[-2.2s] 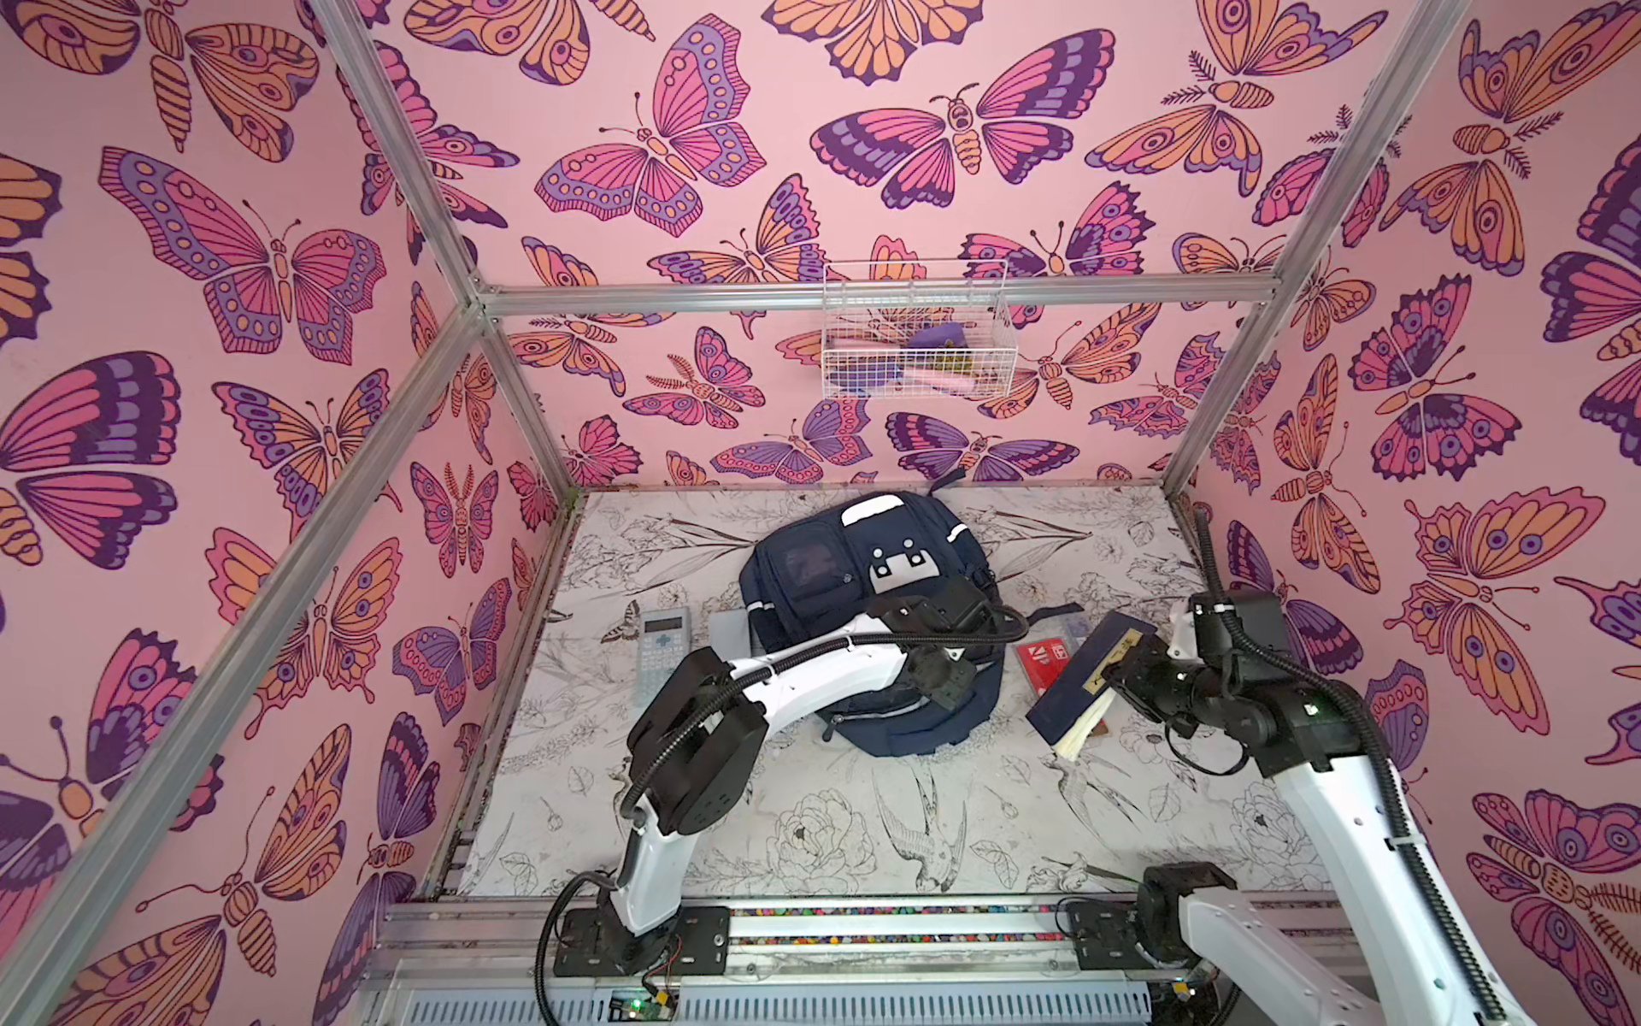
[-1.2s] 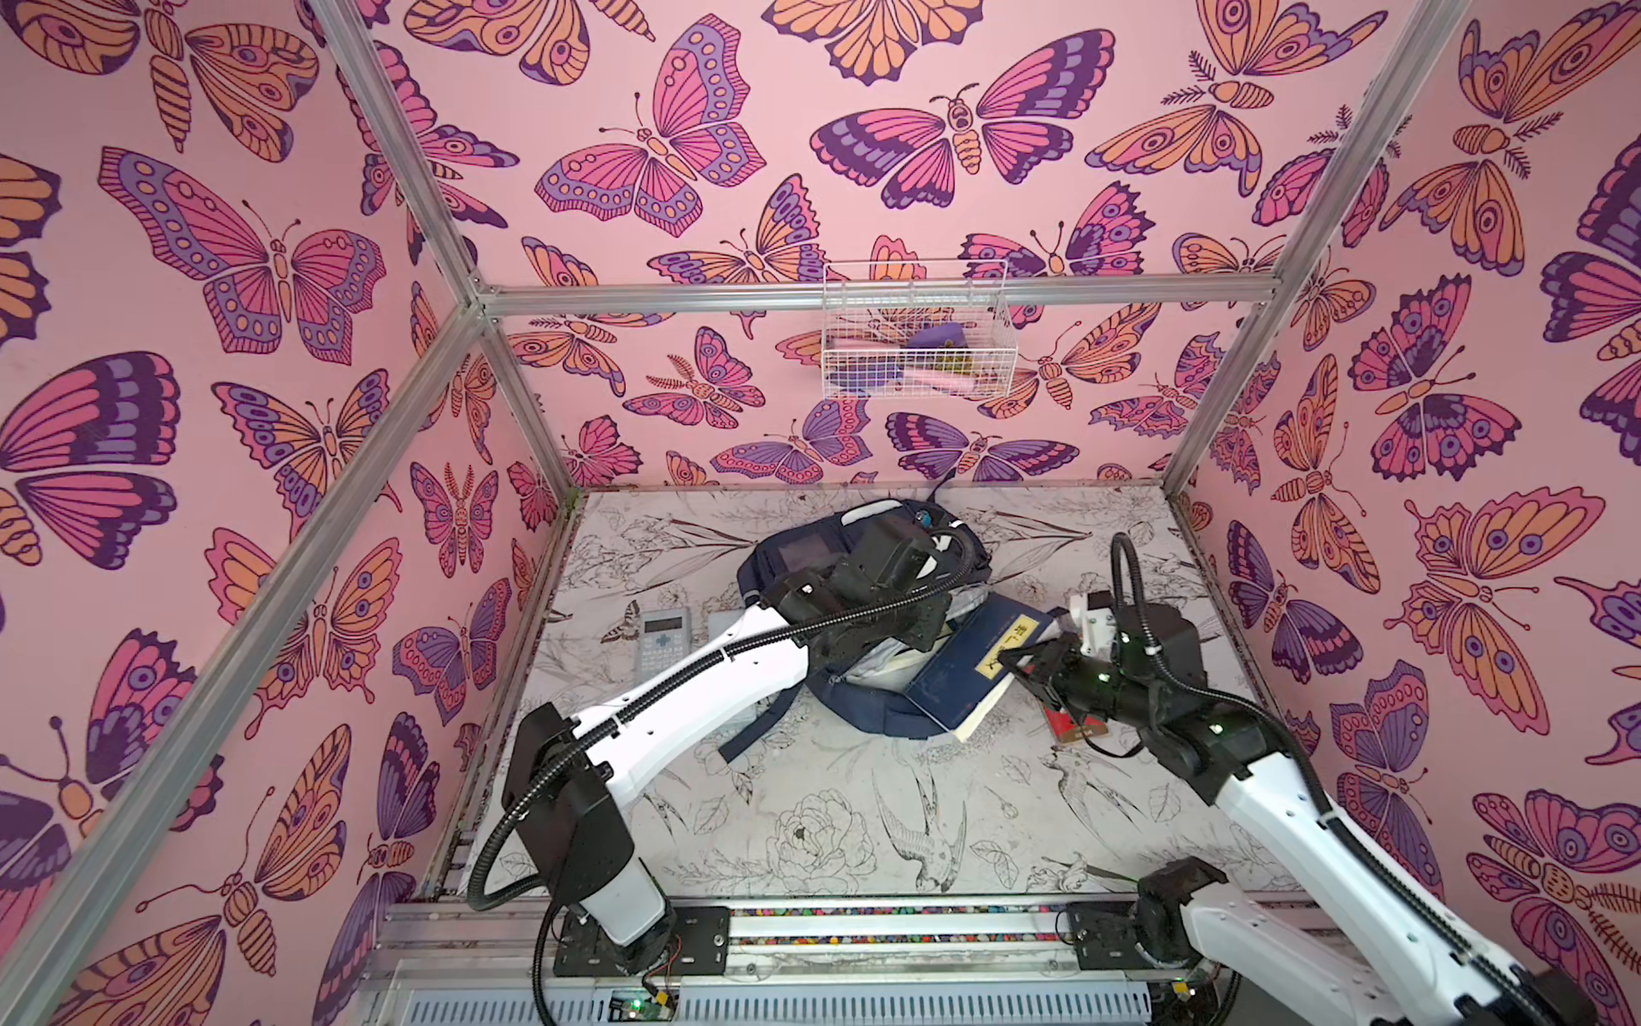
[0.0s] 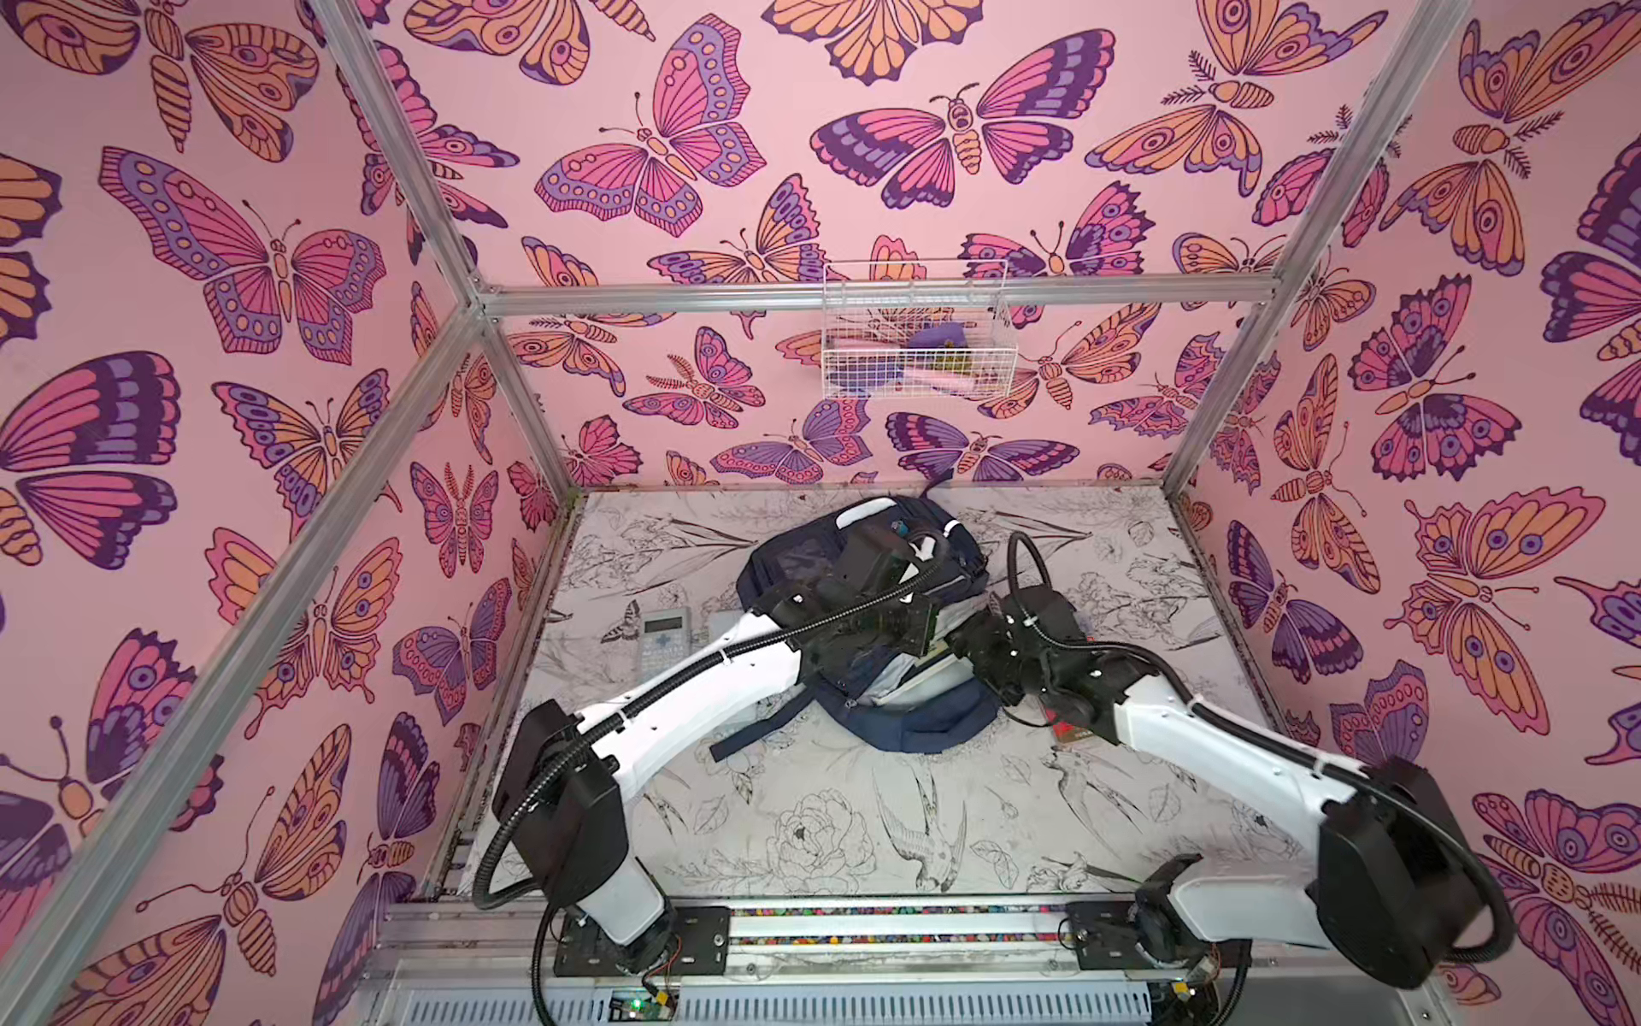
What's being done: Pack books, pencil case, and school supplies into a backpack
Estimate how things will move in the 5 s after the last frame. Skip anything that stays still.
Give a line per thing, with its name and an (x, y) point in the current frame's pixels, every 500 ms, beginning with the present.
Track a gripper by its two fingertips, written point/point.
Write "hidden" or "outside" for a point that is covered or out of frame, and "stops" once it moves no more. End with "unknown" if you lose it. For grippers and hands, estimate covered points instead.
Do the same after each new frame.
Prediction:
left gripper: (913, 652)/(923, 644) (866, 663)/(870, 646) (813, 703)/(819, 685) (796, 726)/(806, 712) (795, 726)/(805, 713) (803, 725)/(811, 712) (810, 723)/(818, 711) (810, 723)/(818, 711) (816, 725)/(824, 712) (802, 712)/(811, 698) (775, 685)/(786, 670)
right gripper: (951, 636)/(956, 652) (975, 674)/(980, 701) (900, 711)/(907, 733) (840, 723)/(848, 737) (805, 707)/(813, 720) (796, 695)/(803, 708) (793, 687)/(798, 700) (791, 687)/(796, 700) (803, 687)/(808, 700) (831, 672)/(837, 686) (874, 660)/(883, 675)

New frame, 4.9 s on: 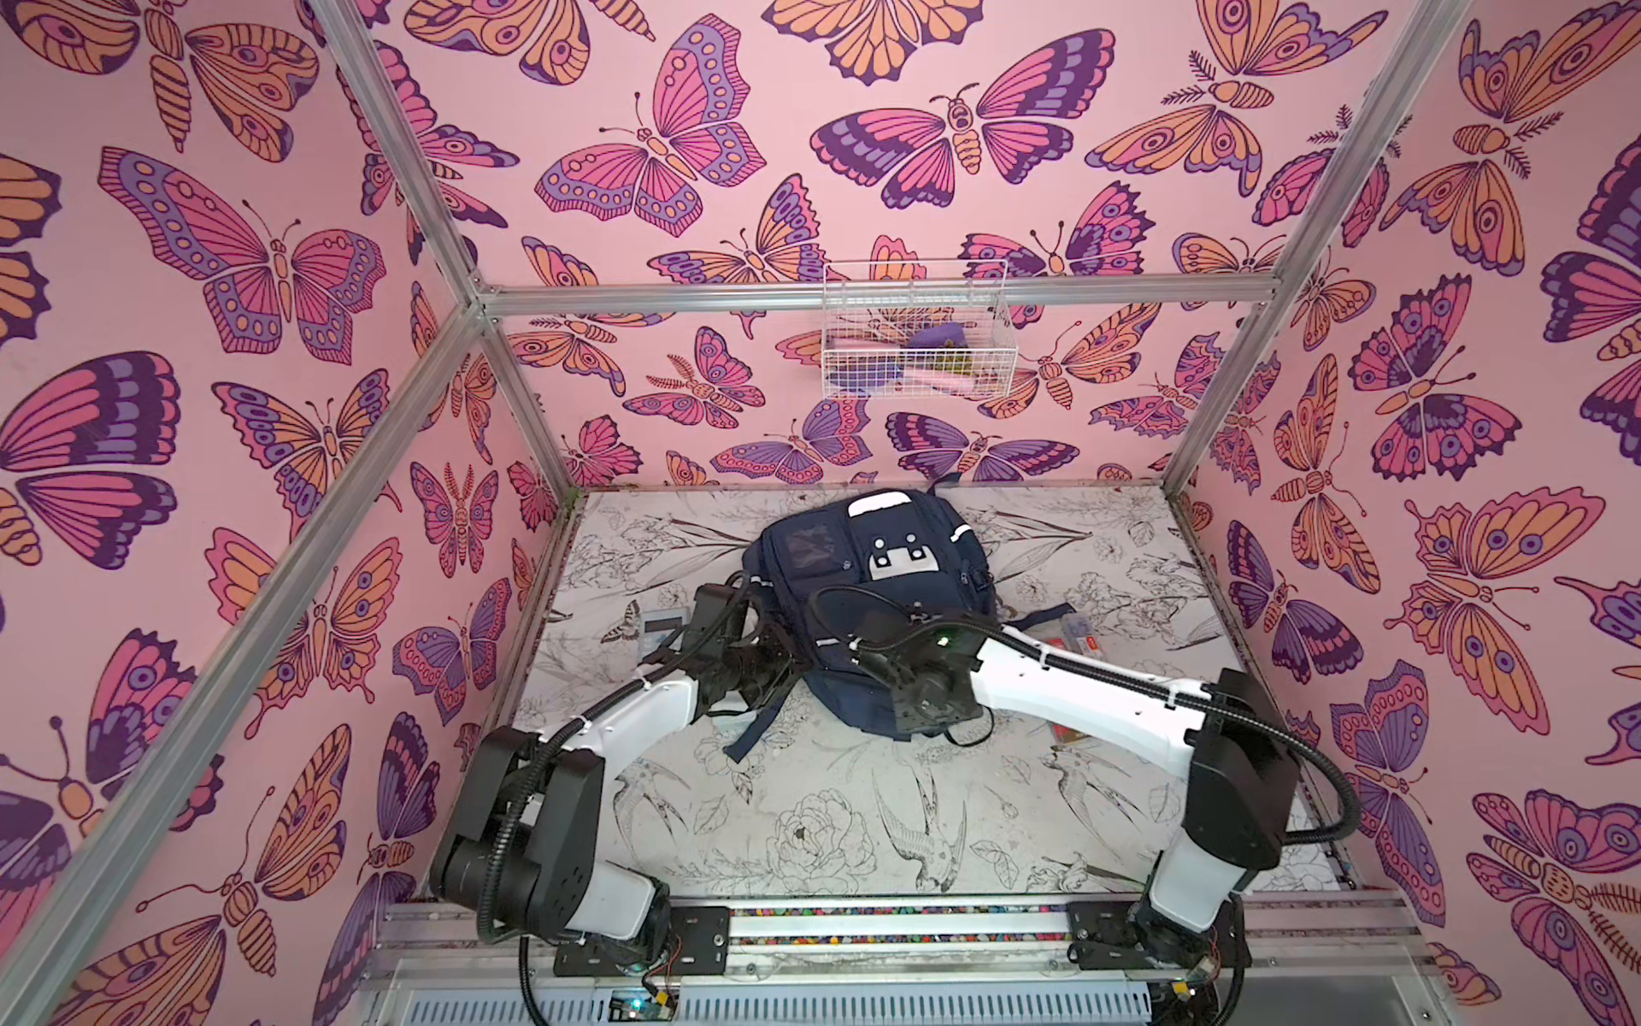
left gripper: (777, 693)/(787, 677) (769, 654)/(779, 641) (805, 667)/(815, 646) (828, 713)/(841, 695) (823, 716)/(836, 700) (820, 725)/(833, 709) (825, 732)/(838, 717) (841, 700)/(855, 680) (861, 679)/(880, 655) (859, 678)/(875, 661) (849, 667)/(861, 656)
right gripper: (859, 652)/(867, 667) (936, 693)/(946, 705) (890, 687)/(900, 700) (877, 700)/(887, 711) (897, 705)/(908, 716) (947, 683)/(957, 694) (961, 669)/(971, 680) (974, 653)/(983, 668) stops

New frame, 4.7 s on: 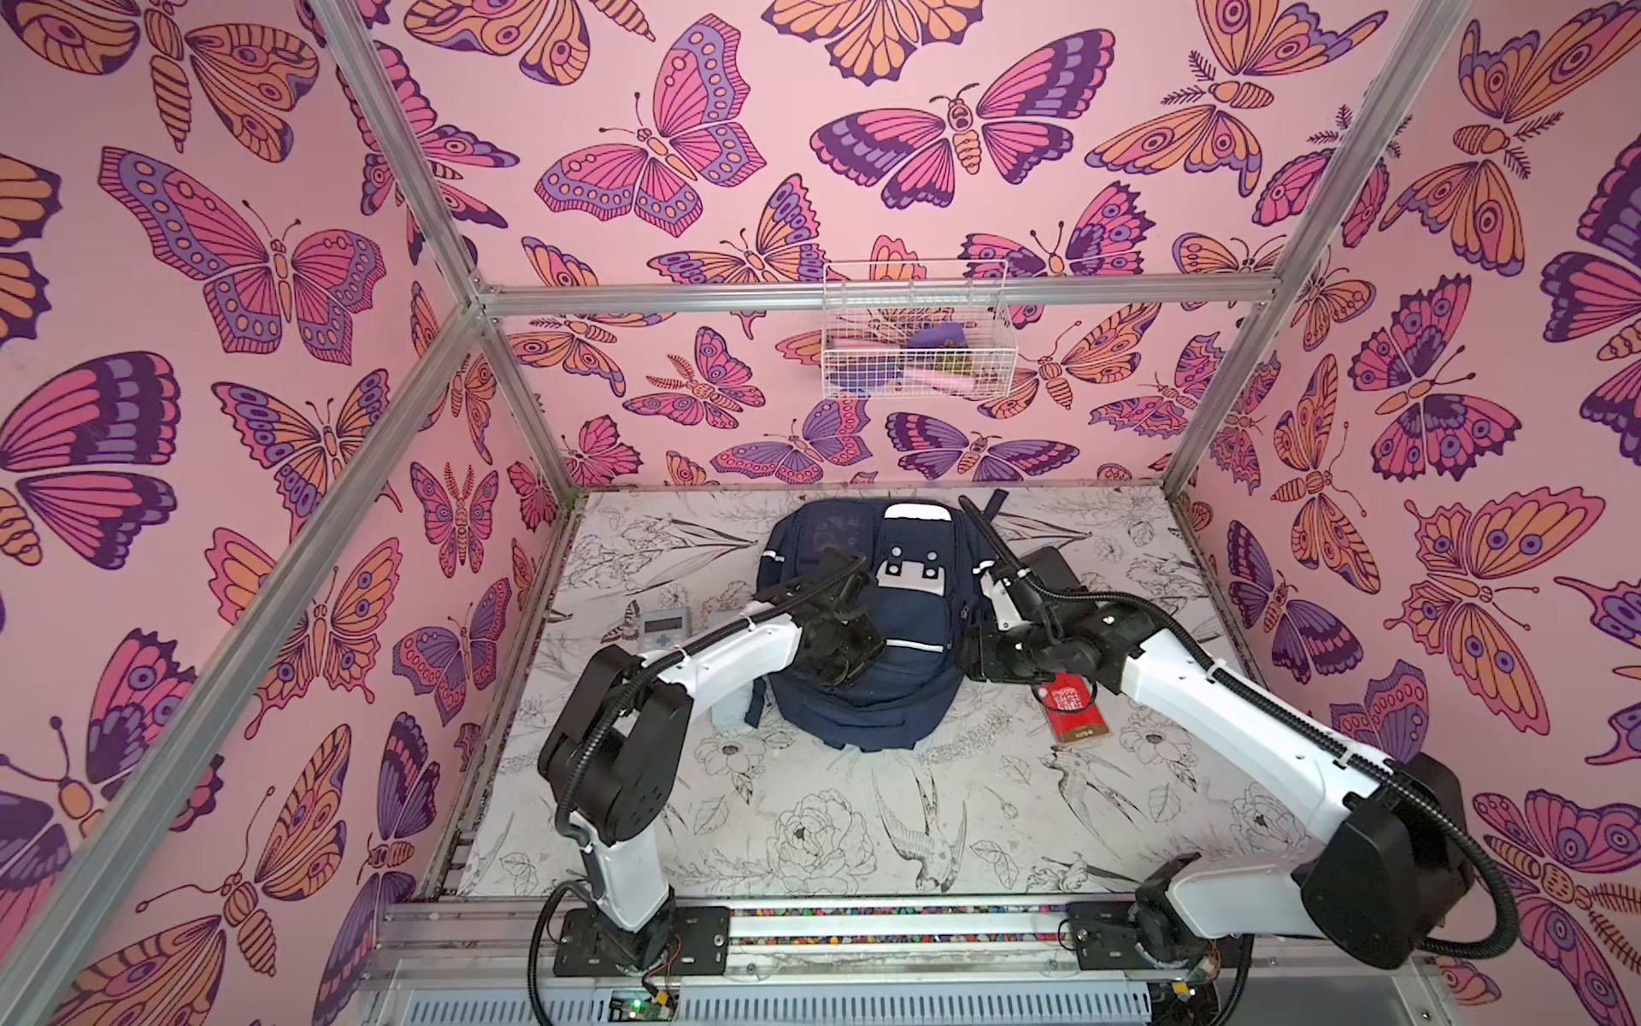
navy backpack: (869, 621) (872, 613) (872, 615) (872, 616) (874, 618) (880, 622) (888, 625) (896, 628) (911, 636) stops
flat red packet: (1059, 687) (1059, 687) (1059, 687) (1059, 687) (1059, 687) (1059, 687) (1059, 687) (1060, 694) (1062, 723) (1049, 750) (1041, 765)
left gripper: (854, 672)/(867, 659) (846, 664)/(856, 654) (843, 671)/(853, 661) (841, 675)/(851, 664) (841, 677)/(851, 666) (841, 679)/(851, 669) (841, 682)/(851, 672) (838, 685)/(849, 675) (827, 693)/(837, 683) (819, 684)/(829, 672) (803, 663)/(813, 650)
right gripper: (964, 654)/(972, 672) (967, 644)/(974, 659) (970, 605)/(978, 617) (972, 590)/(980, 600) (980, 601)/(988, 611) (988, 611)/(996, 621) (994, 619)/(1001, 629) (993, 643)/(1000, 654) (965, 693)/(971, 706) (921, 710)/(926, 723) (912, 714)/(917, 727)

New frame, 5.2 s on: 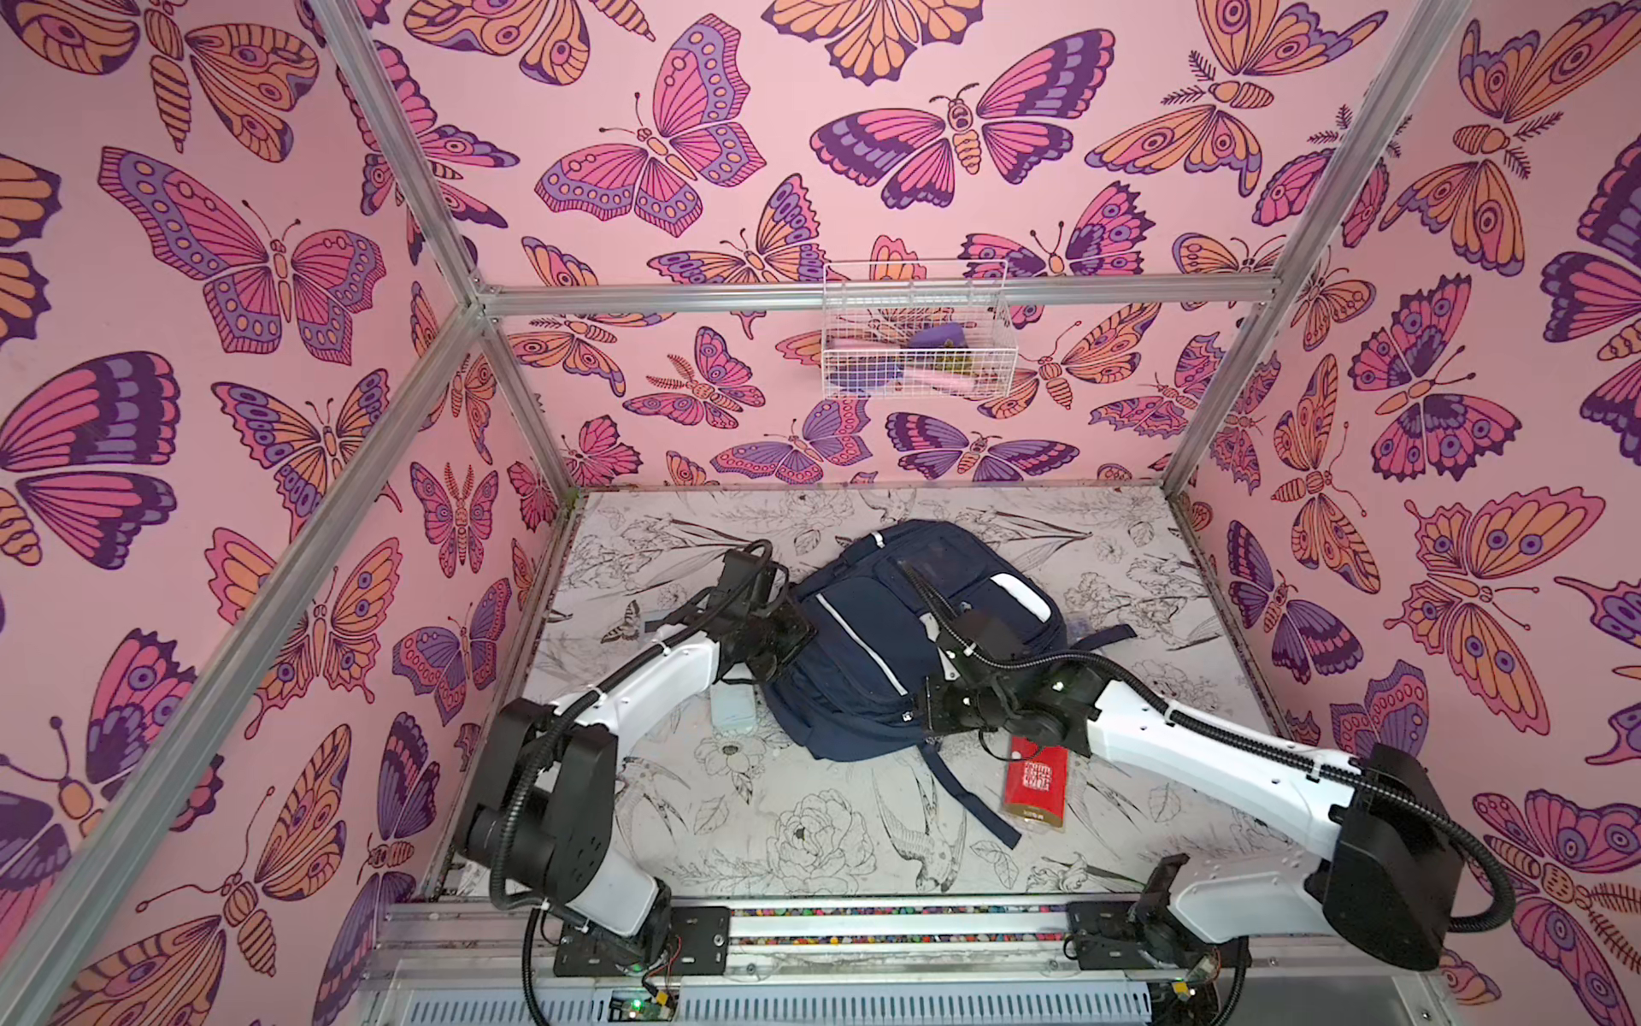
navy backpack: (913, 639) (920, 636) (903, 645) (880, 634) (864, 621) (868, 621) (877, 624) (866, 635) (866, 640) (884, 630) (891, 626)
flat red packet: (1038, 767) (1038, 767) (1052, 807) (1056, 821) stops
left gripper: (792, 649)/(803, 636) (805, 639)/(815, 626) (784, 651)/(794, 638) (795, 652)/(805, 636) (810, 648)/(820, 631) (784, 648)/(793, 635) (772, 663)/(779, 650) (761, 677)/(769, 664) (761, 676)/(768, 663) (784, 642)/(792, 628) (796, 628)/(804, 616)
right gripper: (923, 711)/(928, 723) (920, 711)/(926, 723) (874, 692)/(879, 705) (910, 668)/(916, 680) (961, 654)/(966, 667) (962, 660)/(967, 672) (964, 677)/(970, 690) (946, 684)/(953, 700) (935, 704)/(944, 722) (944, 706)/(953, 724) (951, 679)/(959, 695)

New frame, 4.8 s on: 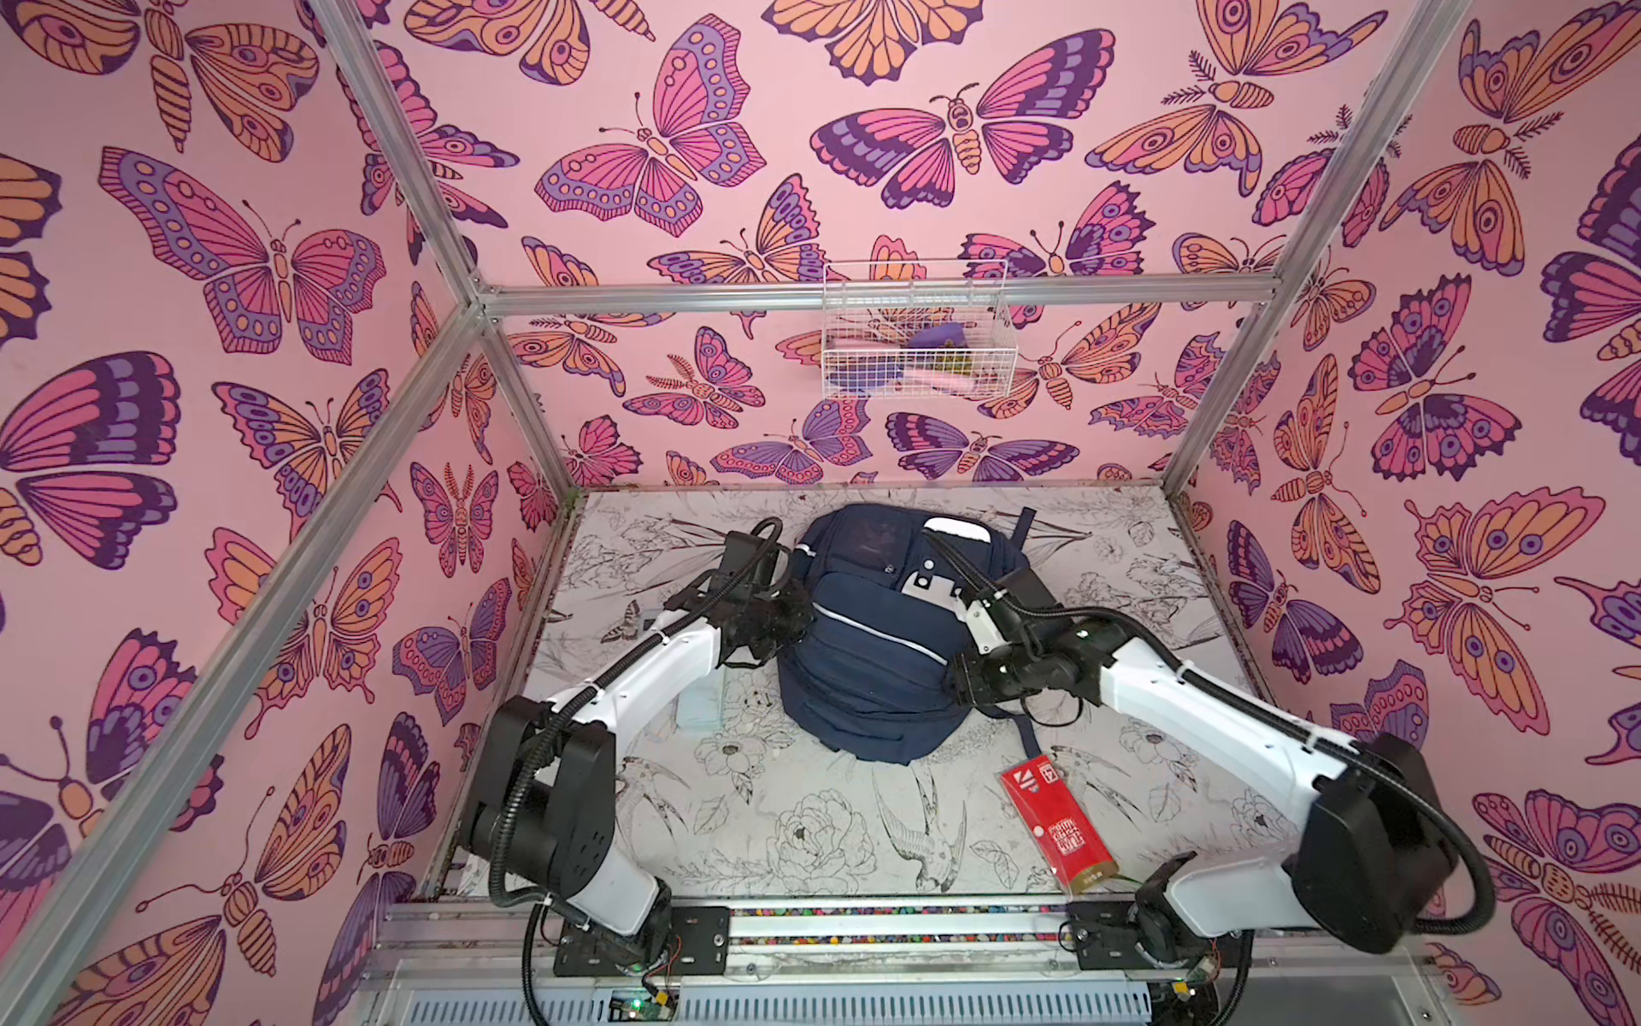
navy backpack: (890, 626) (892, 626) (891, 630) (886, 643) (882, 652) (868, 639) stops
left gripper: (795, 628)/(803, 616) (797, 628)/(805, 616) (794, 636)/(801, 623) (780, 665)/(788, 653) (768, 682)/(776, 669) (776, 693)/(783, 680) (784, 683)/(791, 670) (787, 682)/(794, 669) (787, 689)/(795, 676) (787, 694)/(795, 682) (794, 660)/(807, 635)
right gripper: (951, 675)/(959, 693) (951, 685)/(959, 698) (953, 693)/(960, 706) (939, 726)/(947, 739) (903, 714)/(910, 727) (928, 677)/(936, 689) (962, 690)/(968, 703) (934, 709)/(939, 722) (869, 699)/(874, 712) (841, 714)/(848, 727) (862, 702)/(872, 726)

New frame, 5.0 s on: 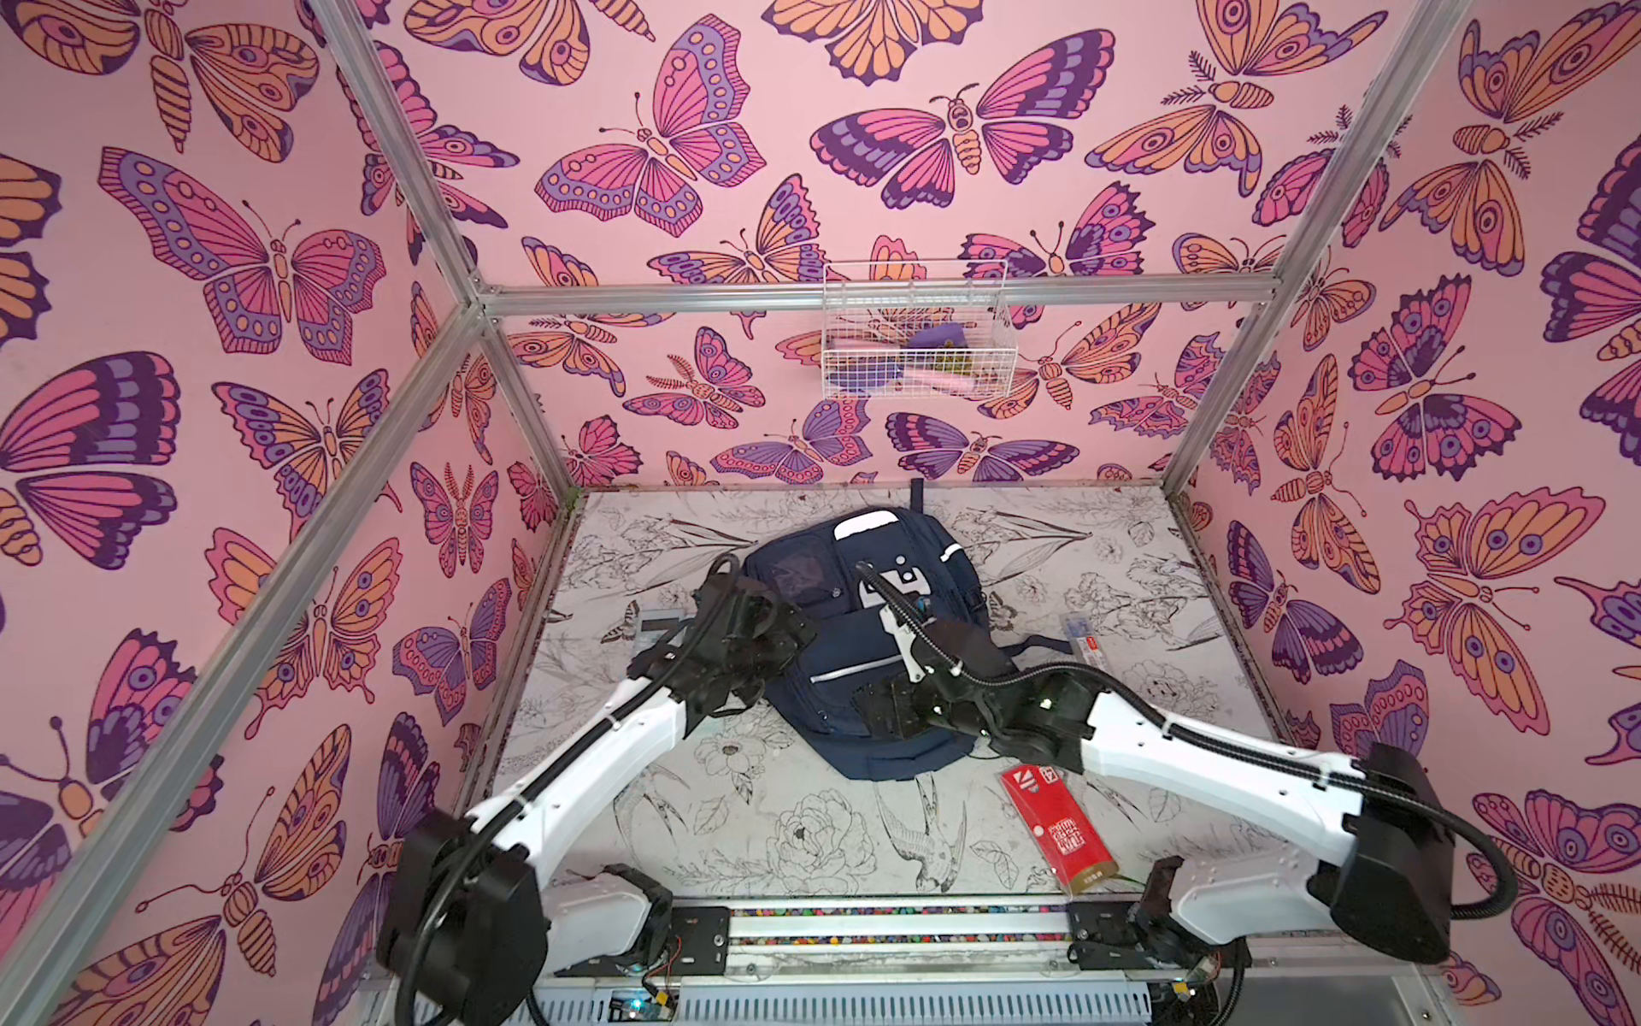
pale blue pencil case: (703, 672) hidden hidden hidden (787, 605) (852, 612) (881, 606) (891, 596) (999, 602) (1038, 636) (1046, 649)
left gripper: (795, 657)/(808, 631) (674, 746)/(744, 711) (676, 742)/(739, 709) (691, 724)/(746, 699) (746, 670)/(787, 665) (818, 659)/(857, 667) (845, 657)/(884, 665) (858, 652)/(894, 660) (908, 683)/(937, 653) (912, 713)/(938, 685) (908, 723)/(933, 698)
right gripper: (864, 700)/(874, 726) (900, 672)/(908, 705) (903, 674)/(911, 707) (898, 664)/(906, 698) (873, 622)/(882, 661) (858, 598)/(873, 632) (877, 602)/(895, 624) (886, 601)/(900, 614) (994, 600)/(1004, 615) (1031, 632)/(1041, 647) (1038, 644)/(1049, 659)

